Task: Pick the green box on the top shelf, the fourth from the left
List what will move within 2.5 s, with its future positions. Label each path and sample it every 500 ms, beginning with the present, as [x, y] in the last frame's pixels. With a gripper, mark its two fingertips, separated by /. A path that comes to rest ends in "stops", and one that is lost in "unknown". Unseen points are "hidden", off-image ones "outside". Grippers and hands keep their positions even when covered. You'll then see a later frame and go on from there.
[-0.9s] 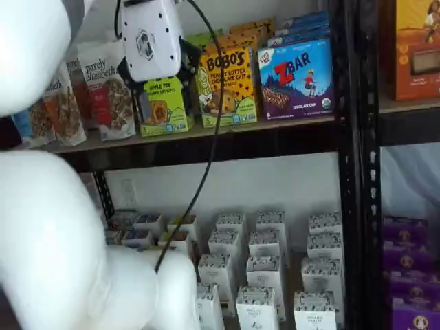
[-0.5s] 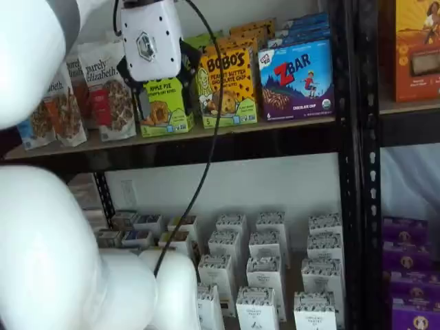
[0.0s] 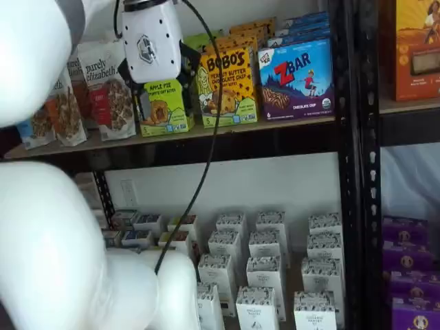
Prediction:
white gripper with black fingers: [144, 120]/[189, 115] [147, 119]/[190, 113] [149, 115]/[189, 108] [148, 110]/[186, 104] [144, 104]/[181, 98] [141, 100]/[177, 95]

